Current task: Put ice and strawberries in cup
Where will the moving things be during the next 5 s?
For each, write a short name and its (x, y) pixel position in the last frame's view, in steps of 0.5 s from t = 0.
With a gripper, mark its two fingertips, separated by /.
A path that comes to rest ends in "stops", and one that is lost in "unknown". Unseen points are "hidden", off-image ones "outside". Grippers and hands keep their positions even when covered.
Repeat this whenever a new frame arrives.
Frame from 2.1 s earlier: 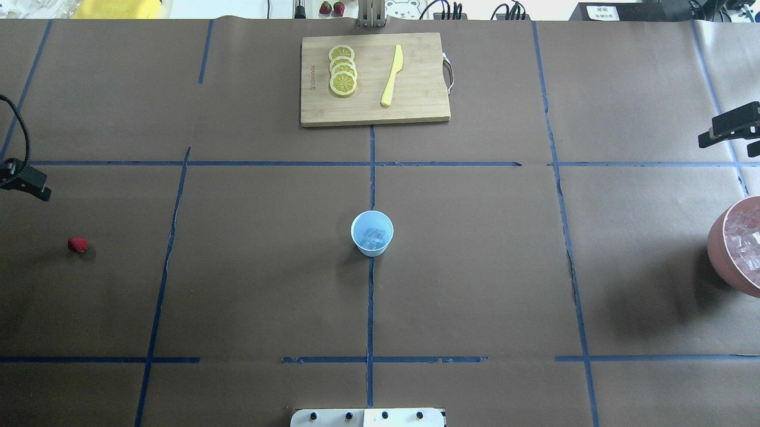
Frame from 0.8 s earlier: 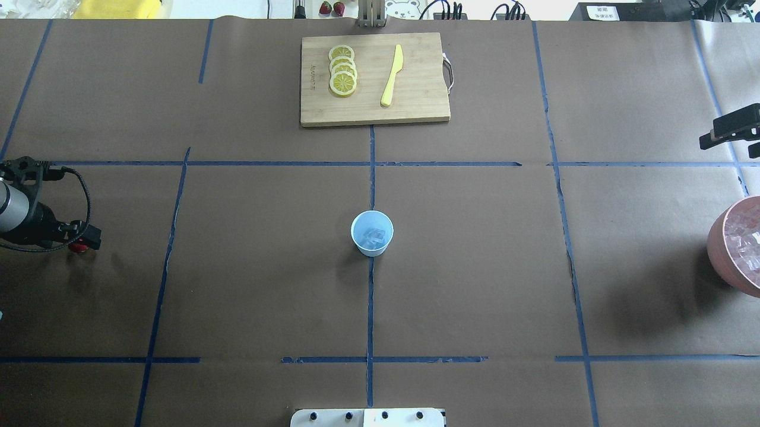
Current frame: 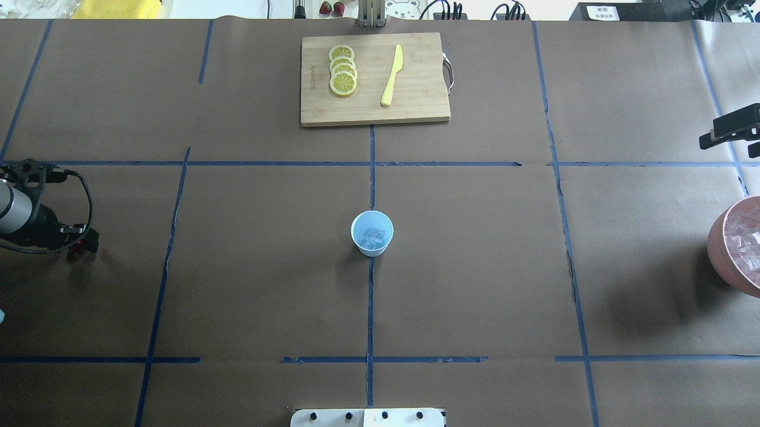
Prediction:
red strawberry: (77, 244) hidden hidden hidden hidden (369, 230) stops
left gripper: (96, 246)/(74, 240) (93, 244)/(82, 241) (156, 222)/(145, 219) (253, 211)/(243, 208) (351, 222)/(342, 219) (382, 222)/(367, 220) (347, 202)/(328, 199) (289, 173)/(269, 169) (135, 164)/(114, 157) outside outside
right gripper: (701, 142)/(749, 152) (701, 143)/(750, 152) (703, 145)/(752, 154) (704, 147)/(753, 155) (704, 146)/(753, 155) (704, 146)/(753, 155) (709, 149)/(756, 158) (716, 153)/(759, 162) (749, 171)/(759, 180) outside outside

